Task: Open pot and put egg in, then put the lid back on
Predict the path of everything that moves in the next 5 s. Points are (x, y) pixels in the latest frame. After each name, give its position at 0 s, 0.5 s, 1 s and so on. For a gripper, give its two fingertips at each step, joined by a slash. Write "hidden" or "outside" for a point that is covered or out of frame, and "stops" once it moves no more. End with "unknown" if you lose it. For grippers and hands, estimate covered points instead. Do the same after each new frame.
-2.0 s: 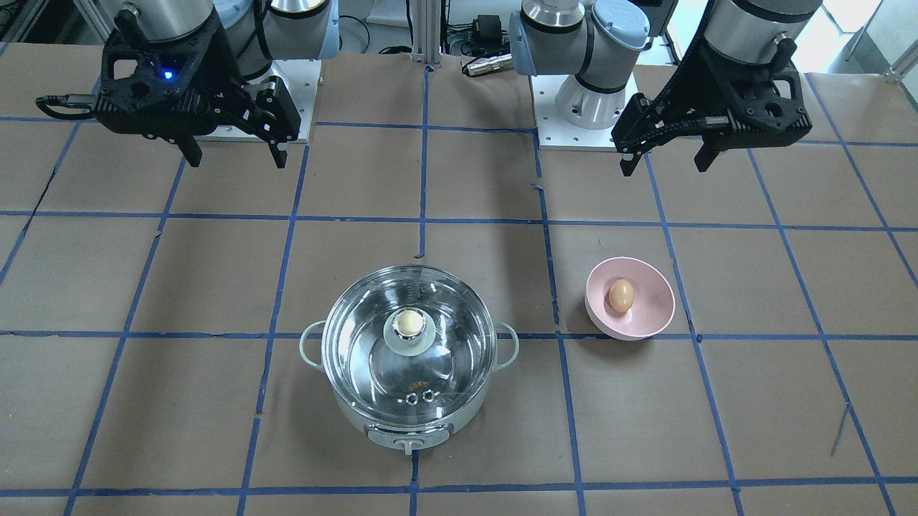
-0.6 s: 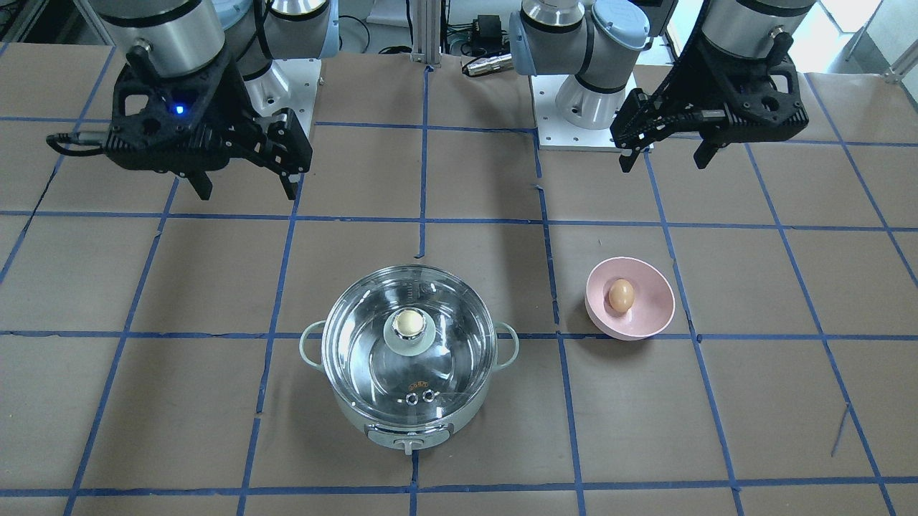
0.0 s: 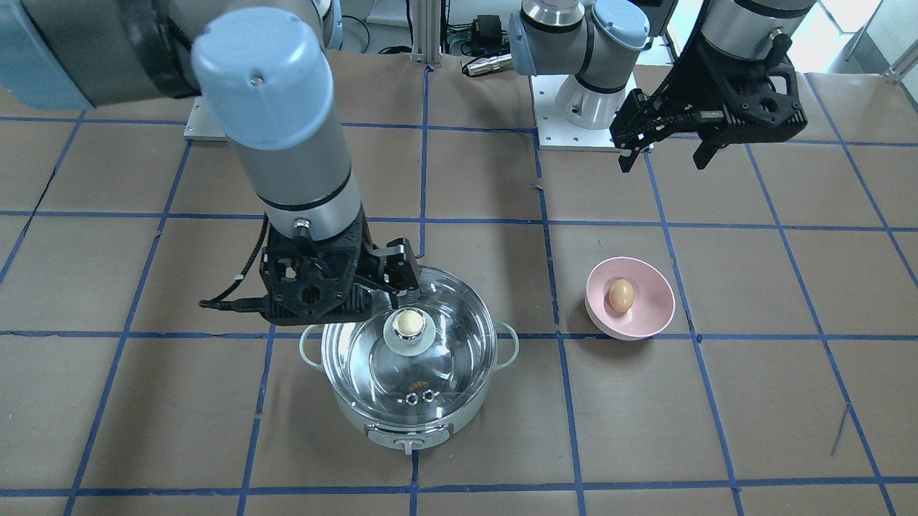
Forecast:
glass pot lid: (409, 343) (409, 343) (409, 343) (409, 343) (408, 340) (407, 331) (368, 299) (293, 243) (233, 197) stops
robot's left gripper: (694, 165)/(625, 168) (690, 209)/(624, 208) (679, 259)/(620, 255) (681, 263)/(626, 259) (675, 269)/(623, 264) (661, 284)/(611, 280) (654, 291)/(605, 287) (651, 292)/(603, 288) (649, 300)/(601, 295) (647, 300)/(600, 299) (646, 304)/(600, 303)
robot's right gripper: (392, 306)/(316, 310) (433, 321)/(365, 320) (442, 334)/(377, 332) (440, 341)/(379, 340) (426, 342)/(392, 342) (427, 339)/(392, 338) (399, 263)/(358, 262) (273, 200)/(231, 196) (245, 186)/(203, 184) (247, 183)/(206, 181) (251, 182)/(209, 180)

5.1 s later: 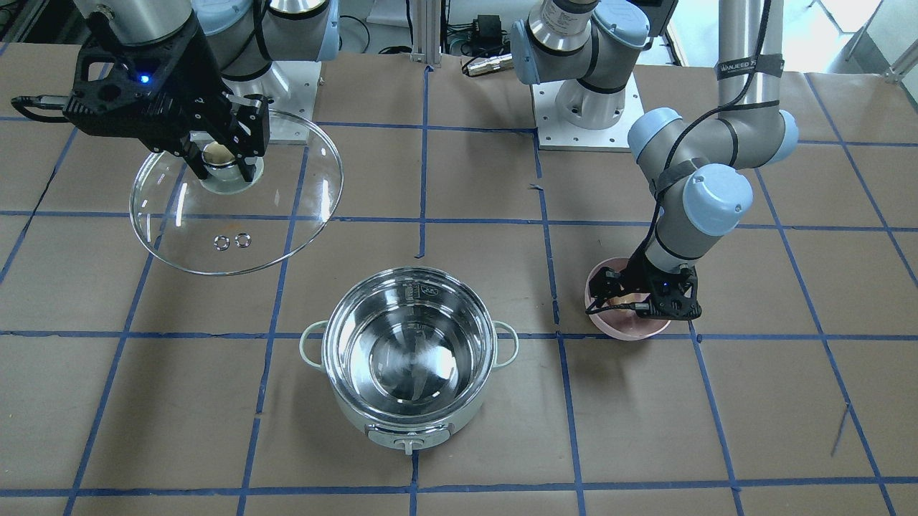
brown egg: (621, 295) (621, 295) (621, 295) (621, 295) (621, 295) (621, 294) (620, 293) (620, 292) (630, 283) (608, 289) (553, 303)
robot's left gripper: (645, 304)/(599, 303) (638, 300)/(592, 301) (637, 298)/(592, 300) (635, 298)/(590, 300) (635, 299)/(593, 301) (625, 300)/(600, 301) (623, 298)/(600, 300) (626, 295)/(603, 296) (637, 286)/(613, 288) (624, 290)/(596, 292) (563, 293)/(532, 294)

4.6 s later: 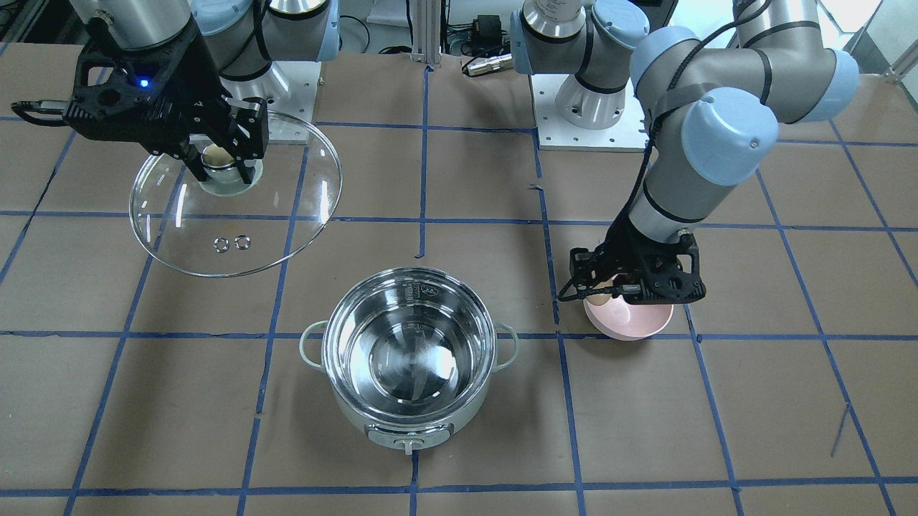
glass pot lid: (237, 193) (236, 193) (235, 193) (235, 193) (235, 193) (235, 193) (239, 202) (245, 220) (252, 238) (321, 281) (397, 327)
brown egg: (601, 291) (537, 307) (486, 324) (469, 338) (451, 353) (450, 357) (451, 361) (454, 366) stops
robot's left gripper: (610, 292)/(582, 293) (549, 296)/(518, 297) (497, 328)/(465, 331) (471, 349)/(440, 356) (467, 354)/(437, 361) (467, 353)/(438, 360) (468, 357)/(435, 364) (486, 349)/(431, 358) (563, 318)/(500, 329) (660, 226)/(593, 235) (676, 174)/(610, 181)
robot's right gripper: (250, 184)/(209, 182) (251, 183)/(209, 181) (249, 183)/(207, 181) (248, 183)/(207, 181) (249, 182)/(207, 181) (249, 182)/(208, 180) (250, 182)/(208, 180) (249, 187)/(206, 185) (260, 222)/(218, 220) (362, 300)/(323, 298) (420, 326)/(384, 322)

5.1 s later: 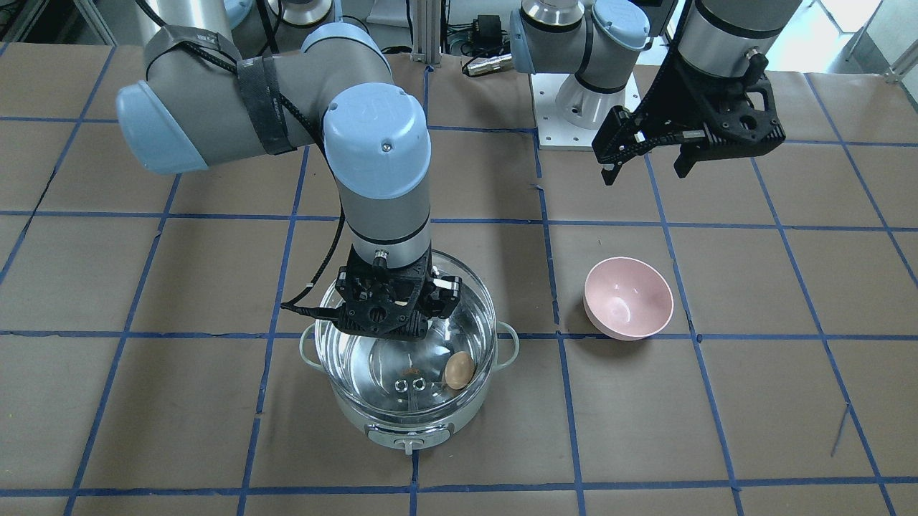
robot's right gripper: (422, 327)/(386, 323) (424, 337)/(389, 333) (423, 342)/(388, 337) stops

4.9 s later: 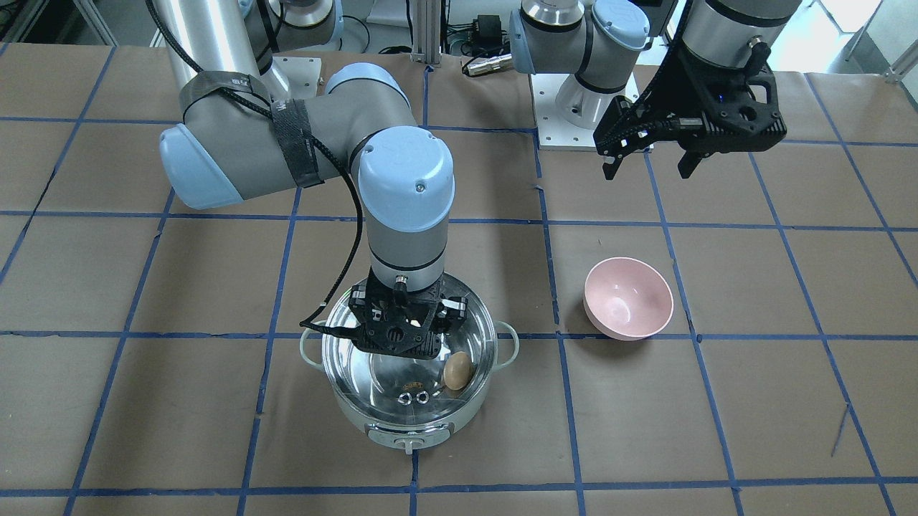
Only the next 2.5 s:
robot's right gripper: (427, 345)/(393, 341) (437, 343)/(382, 336) (436, 332)/(374, 325) (372, 254)/(302, 249) (296, 199)/(223, 195) (289, 193)/(212, 188)

